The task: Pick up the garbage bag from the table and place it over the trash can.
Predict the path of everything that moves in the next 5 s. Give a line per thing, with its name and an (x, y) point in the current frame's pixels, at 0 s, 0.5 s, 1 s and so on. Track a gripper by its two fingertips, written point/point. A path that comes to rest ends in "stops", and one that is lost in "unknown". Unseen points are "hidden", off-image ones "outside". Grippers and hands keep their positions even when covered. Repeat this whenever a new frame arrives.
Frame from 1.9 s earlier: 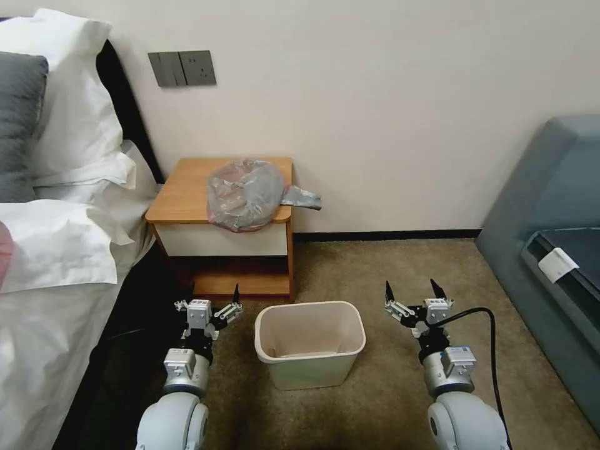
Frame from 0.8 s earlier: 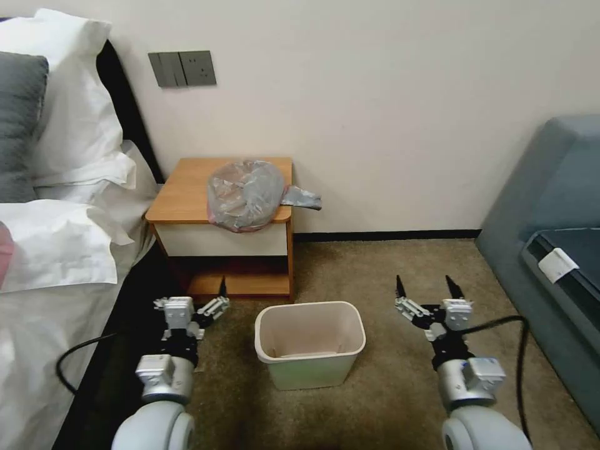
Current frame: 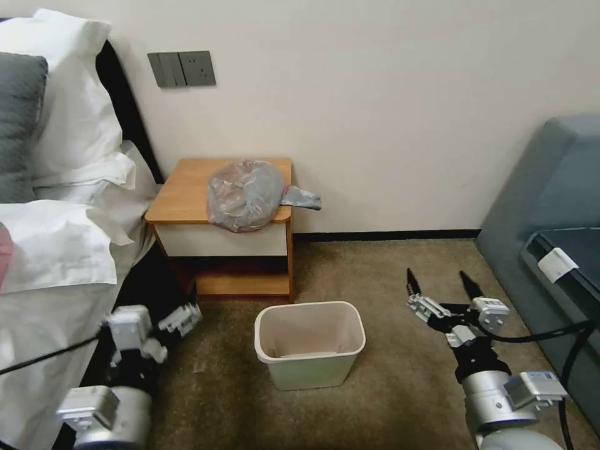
gray plastic garbage bag: (250, 195) (250, 195) (250, 195) (250, 195) (250, 195) (250, 195) (247, 205) (247, 280) (261, 332) (267, 346) (267, 342)
robot's left gripper: (139, 288)/(196, 284) (141, 298)/(198, 295) (140, 303)/(197, 299) (134, 310)/(192, 306) (131, 315)/(189, 309) (131, 313)/(189, 307) (130, 310)/(189, 305) (135, 293)/(194, 290) (137, 275)/(196, 272) (137, 271)/(196, 268) (143, 273)/(200, 270)
robot's right gripper: (459, 275)/(408, 272) (432, 277)/(395, 266) (382, 255)/(375, 230) (328, 231)/(330, 202) (310, 218)/(310, 191) (309, 208)/(308, 194) (307, 197)/(307, 197) (309, 248)/(309, 248) (320, 307)/(320, 306) (338, 324)/(326, 316) (369, 319)/(341, 298)

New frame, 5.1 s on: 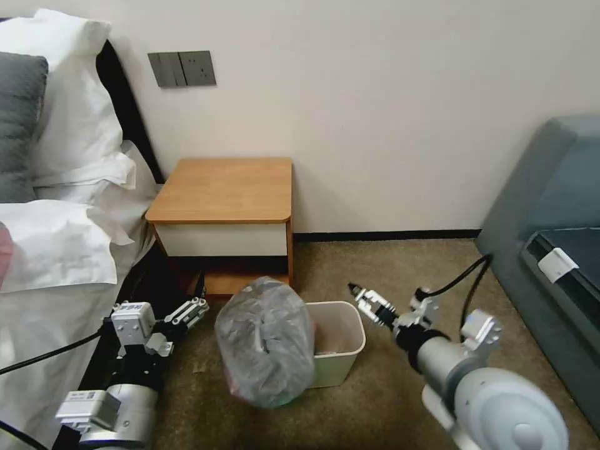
gray plastic garbage bag: (266, 341) (268, 341) (269, 340) (270, 340) (275, 340) (281, 339) (284, 340) (286, 340) (292, 340) (286, 335) (273, 321)
cream plastic trash can: (309, 344) (309, 344) (309, 344) (309, 344) (309, 344) (309, 344) (309, 344) (309, 344) (313, 344) (307, 337) (293, 318)
robot's left gripper: (145, 274)/(202, 271) (195, 302)/(243, 299) (220, 322)/(243, 319) (226, 326)/(248, 323) (240, 326)/(260, 324) (255, 326)/(276, 325) (245, 318)/(265, 317) (253, 322)/(268, 321) (261, 324)/(271, 324) (262, 322)/(266, 322) (235, 295)/(239, 295)
robot's right gripper: (378, 313)/(348, 290) (400, 291)/(369, 267) (400, 297)/(369, 273) (399, 299)/(368, 276) (401, 303)/(369, 280) (403, 306)/(371, 282) (398, 307)/(367, 283) (394, 310)/(363, 286) (399, 312)/(368, 287) (399, 303)/(368, 279) (345, 294)/(307, 298)

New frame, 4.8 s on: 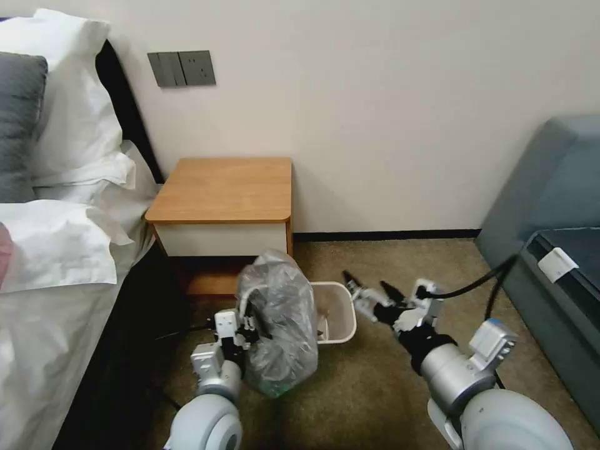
gray plastic garbage bag: (277, 323) (267, 318) (262, 315) (260, 316) (262, 305) (270, 293) (273, 291) (272, 291) (272, 285) stops
cream plastic trash can: (297, 320) (286, 315) (281, 313) (278, 312) (273, 309) (272, 302) (269, 293) (269, 287) (270, 282) (270, 280) (267, 277)
robot's left gripper: (244, 302)/(248, 302) (229, 294)/(233, 293) (229, 293)/(233, 293) (226, 292)/(230, 292) (218, 296)/(222, 295) (219, 292)/(223, 291) (207, 279)/(210, 278) (209, 276)/(212, 275) (215, 277)/(218, 275) (211, 274)/(214, 272) (207, 274)/(210, 272)
robot's right gripper: (377, 285)/(341, 277) (323, 301)/(286, 310) (309, 293)/(282, 295) (295, 293)/(287, 293) (298, 276)/(298, 276) (337, 241)/(337, 241) (339, 264)/(339, 264) (336, 267)/(336, 267) (335, 258)/(335, 258) (334, 267)/(334, 267) (333, 266)/(333, 266)

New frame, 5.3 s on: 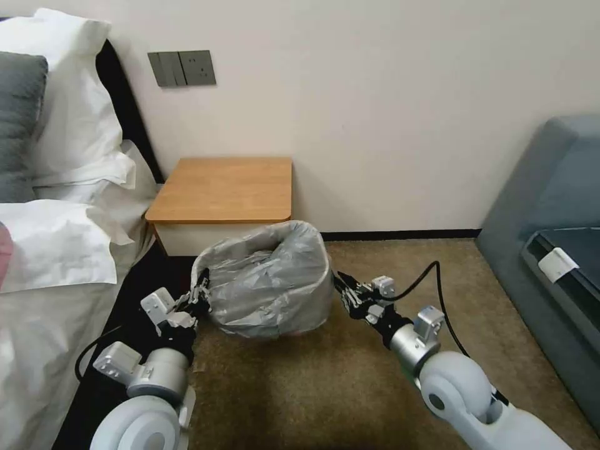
gray plastic garbage bag: (264, 280) (264, 290) (265, 299) (263, 298) (263, 295) (265, 292) (265, 293) (265, 306) (278, 332) (292, 354) (293, 352)
cream plastic trash can: (262, 276) (262, 288) (264, 299) (262, 297) (262, 293) (264, 290) (263, 291) (263, 305) (276, 331) (290, 353) (290, 351)
robot's left gripper: (204, 271)/(206, 269) (203, 272)/(206, 270) (208, 268)/(212, 268) (209, 272)/(213, 272) (202, 263)/(206, 262) (205, 258)/(209, 258) (206, 261)/(210, 261) (201, 276)/(205, 275) (222, 314)/(226, 313) (238, 332)/(242, 331) (236, 339)/(248, 336)
robot's right gripper: (339, 274)/(333, 276) (383, 231)/(351, 241) (278, 256)/(258, 286) (238, 277)/(237, 280) (238, 279)/(238, 279) (250, 279)/(250, 280) (251, 278)/(251, 278) (243, 275)/(243, 276) (328, 266)/(310, 276) (362, 274)/(319, 291) (365, 272)/(320, 288)

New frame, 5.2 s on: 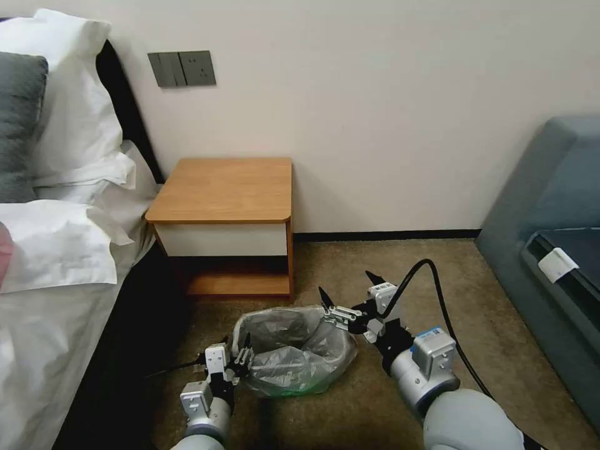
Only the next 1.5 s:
robot's left gripper: (228, 338)/(249, 334) (180, 308)/(226, 304) (148, 352)/(201, 345) (147, 353)/(200, 346)
robot's right gripper: (367, 274)/(321, 289) (403, 286)/(357, 295) (446, 321)/(397, 326) (446, 321)/(396, 325)

